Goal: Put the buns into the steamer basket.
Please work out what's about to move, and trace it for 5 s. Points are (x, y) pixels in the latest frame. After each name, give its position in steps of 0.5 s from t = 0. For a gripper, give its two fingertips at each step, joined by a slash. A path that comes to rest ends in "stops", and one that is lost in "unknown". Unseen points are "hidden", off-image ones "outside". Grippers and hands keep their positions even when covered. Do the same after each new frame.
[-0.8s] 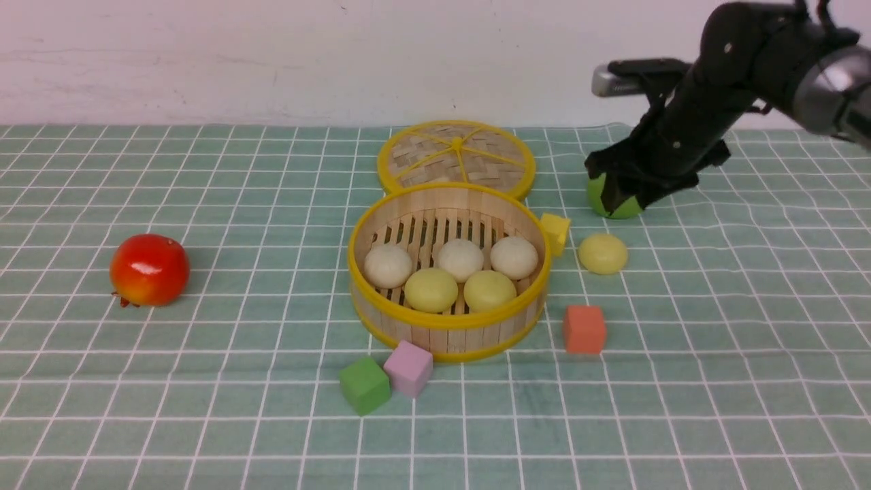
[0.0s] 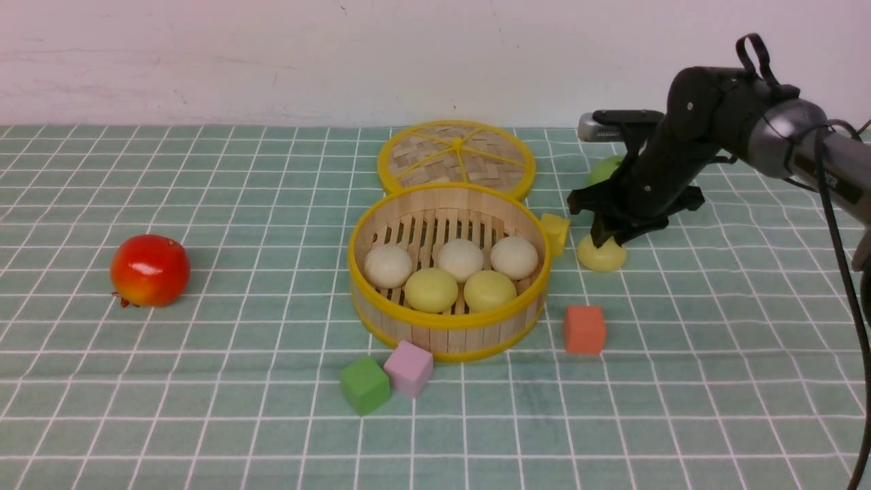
yellow bun: (603, 253) (581, 233) (485, 171) (438, 226) stops
robot's right gripper: (594, 239)/(615, 239) (605, 224)/(606, 224) (463, 154)/(464, 154) (436, 211)/(439, 210) (421, 206)/(453, 201) (511, 98)/(545, 96) (743, 119)/(743, 119) outside outside outside outside

